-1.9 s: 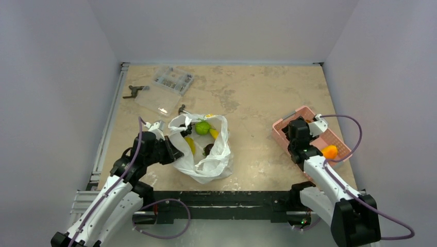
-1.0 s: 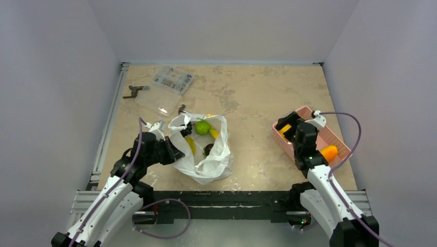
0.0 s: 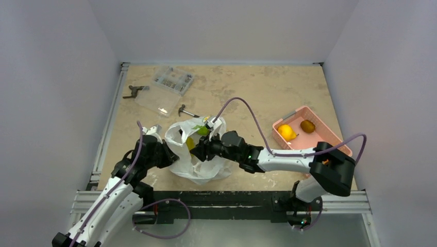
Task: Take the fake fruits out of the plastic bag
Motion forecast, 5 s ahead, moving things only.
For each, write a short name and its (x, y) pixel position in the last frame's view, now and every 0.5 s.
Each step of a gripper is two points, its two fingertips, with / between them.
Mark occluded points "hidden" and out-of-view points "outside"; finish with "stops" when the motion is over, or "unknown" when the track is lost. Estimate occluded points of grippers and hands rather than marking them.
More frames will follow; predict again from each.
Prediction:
white plastic bag: (198, 150) (198, 151) (199, 150) (200, 150) (200, 151) (201, 151) (201, 151) (203, 150) (213, 135) (207, 141) (198, 153)
round green fruit: (202, 130) (201, 130) hidden hidden hidden hidden hidden (206, 129) (210, 123) hidden hidden
yellow starfruit: (190, 145) (191, 150) (195, 152) (198, 154) (199, 156) (201, 155) (201, 155) (202, 155) (208, 137) hidden hidden
robot's left gripper: (178, 157)/(178, 157) (177, 158)/(178, 158) (180, 160)/(180, 160) (181, 160)/(181, 160) (181, 160)/(182, 160) (182, 160)/(182, 160) (183, 160)/(183, 160) (187, 159)/(188, 159) (199, 103)/(199, 103) (187, 153)/(187, 153) (179, 151)/(179, 151)
robot's right gripper: (190, 151)/(196, 146) (188, 140)/(196, 137) (184, 142)/(194, 138) (186, 142)/(198, 137) (189, 148)/(198, 144) (195, 146)/(197, 145) (192, 137)/(193, 137) (199, 144)/(206, 140) (206, 141)/(216, 135) (201, 150)/(212, 142) (207, 177)/(209, 174)

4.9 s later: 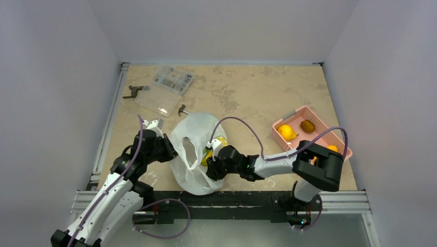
white plastic bag: (197, 154) (200, 153) (202, 152) (204, 153) stops
dark purple mangosteen: hidden hidden hidden hidden hidden hidden (208, 147) (227, 142) (260, 126) (288, 117) hidden
yellow banana bunch: (208, 158) hidden hidden hidden hidden hidden (218, 141) (221, 143) stops
robot's left gripper: (180, 151)/(180, 151) (182, 156)/(182, 156) (189, 155)/(189, 155) stops
robot's right gripper: (206, 175)/(208, 172) (207, 165)/(212, 161) (206, 154)/(216, 149) (206, 151)/(216, 145) (204, 152)/(215, 144) (202, 151)/(213, 144) (200, 149)/(210, 142) (221, 147)/(232, 141) (253, 128)/(265, 129) (288, 113)/(299, 121) (300, 118)/(308, 128)

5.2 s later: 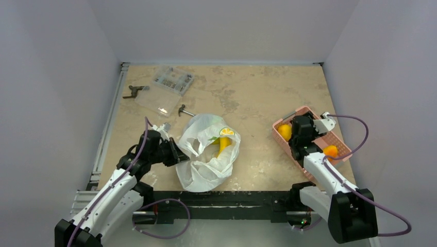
white plastic bag: (207, 152) (207, 152) (207, 152) (207, 152) (207, 152) (206, 152) (205, 152) (203, 154) (204, 161) (204, 158) (202, 163)
yellow banana bunch: (223, 144) (223, 144) (223, 144) (223, 144) hidden hidden hidden hidden (200, 149) (197, 144) (189, 131)
round green fruit: (215, 140) (215, 140) (215, 140) (215, 140) hidden hidden hidden hidden hidden (217, 154) (220, 158)
yellow starfruit: hidden hidden hidden hidden hidden hidden hidden (201, 147) hidden hidden (204, 166)
robot's left gripper: (188, 158)/(189, 158) (189, 157)/(189, 157) (189, 156)/(189, 156) (189, 156)/(189, 156) (188, 156)/(189, 156) (188, 156)/(189, 156) (189, 157)/(189, 157) (189, 157)/(189, 157) (189, 153)/(189, 153) (189, 153)/(189, 153) (187, 146)/(187, 146)
robot's right gripper: (301, 118)/(309, 128) (295, 113)/(309, 128) (278, 109)/(294, 117) (234, 144)/(246, 140) (219, 154)/(224, 150) (212, 139)/(220, 136) (216, 140)/(226, 137) (210, 142)/(216, 139) (197, 151)/(201, 147) (191, 144)/(195, 139) (177, 123)/(182, 117)

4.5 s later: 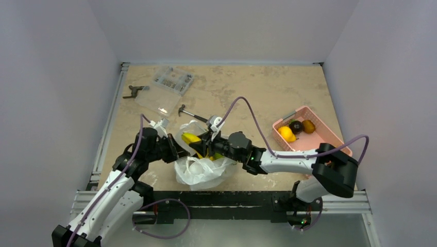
white plastic bag: (203, 158) (201, 164) (199, 156) (191, 155) (187, 157) (190, 156) (190, 155) (189, 156) (188, 157) (188, 155) (189, 150)
yellow banana bunch: (197, 144) (189, 130) (194, 114) (203, 124) (223, 129) (272, 128) (294, 132) (301, 137) (307, 143) stops
yellow starfruit: hidden (204, 166) (201, 164) (196, 162) (194, 162) (194, 162) (194, 161) (194, 161) stops
dark grape bunch: hidden (203, 150) (199, 145) (196, 145) (195, 145) (196, 143) stops
robot's left gripper: (189, 153)/(189, 153) (187, 146)/(187, 146) (181, 129)/(182, 129) (181, 134)/(188, 134) (170, 148)/(187, 148) (180, 146)/(181, 146) (185, 143)/(185, 143) (183, 141)/(183, 141) (182, 133)/(183, 133) stops
robot's right gripper: (190, 143)/(194, 138) (177, 122)/(182, 116) (185, 104)/(191, 99) (191, 113)/(197, 108) (210, 114)/(216, 108) (283, 107)/(290, 109) (312, 121)/(316, 126) (294, 113)/(311, 126) (230, 133)/(243, 122) (202, 157)/(213, 140) (211, 122)/(212, 121)

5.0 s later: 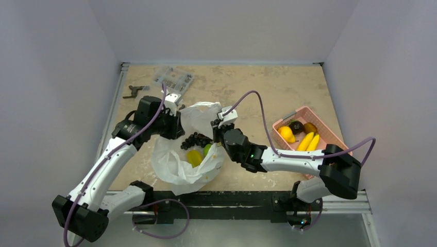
white plastic bag: (189, 150) (193, 151) (196, 151) (200, 149) (202, 138) (200, 137) (197, 140) (203, 120) (205, 122) (205, 137) (210, 139)
round green fruit: (210, 151) (211, 146) (213, 145) (212, 145) (216, 137) (218, 137) (219, 139) hidden (223, 130) (228, 138) (228, 139)
yellow starfruit: (195, 158) (200, 157) (201, 157) (201, 156) (205, 145) (203, 143) (200, 144) hidden (210, 133) (214, 141) (214, 141)
dark grape bunch: (196, 141) (196, 139) (197, 139) (200, 137) (208, 127) (207, 125) (204, 126) (209, 120) (217, 118) (218, 124) (213, 124)
robot's left gripper: (181, 131)/(184, 132) (146, 134)/(169, 132) (146, 168)/(161, 156) (174, 161)/(175, 160) (179, 120)/(180, 120) (156, 165)/(172, 158) (181, 165)/(187, 160) (185, 128)/(186, 128) (183, 143)/(183, 142) (188, 159)/(189, 159) (197, 155)/(197, 155)
robot's right gripper: (212, 121)/(212, 121) (217, 112)/(218, 112) (216, 115)/(217, 115) (221, 114)/(222, 114) (236, 109)/(237, 109) (214, 139)/(224, 133) (208, 134)/(228, 122) (233, 93)/(234, 93) (235, 93)/(237, 93) (229, 127)/(250, 117) (216, 157)/(222, 144)

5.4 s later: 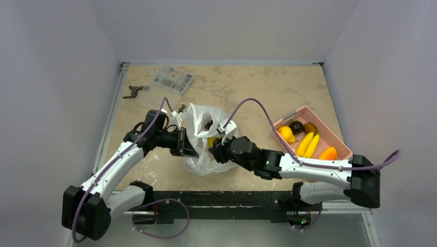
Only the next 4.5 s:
white plastic bag: (210, 140) (218, 146) (215, 146) (210, 144) (210, 144) (210, 144) (210, 144) (210, 144) stops
robot's left gripper: (198, 155)/(198, 155) (206, 166)/(206, 166) (197, 172)/(197, 172) (194, 172)/(194, 172) (194, 172)/(195, 172) (195, 172)/(195, 172) (196, 172)/(196, 172) (196, 172)/(197, 172) (196, 172)/(196, 172) (187, 170)/(195, 168)
robot's right gripper: (209, 148)/(213, 145) (231, 159)/(247, 155) (225, 143)/(234, 141) (208, 139)/(224, 133) (209, 137)/(220, 135) (208, 137)/(222, 134) (214, 139)/(227, 135) (208, 138)/(223, 134) (206, 135)/(217, 132) (210, 134)/(215, 132)

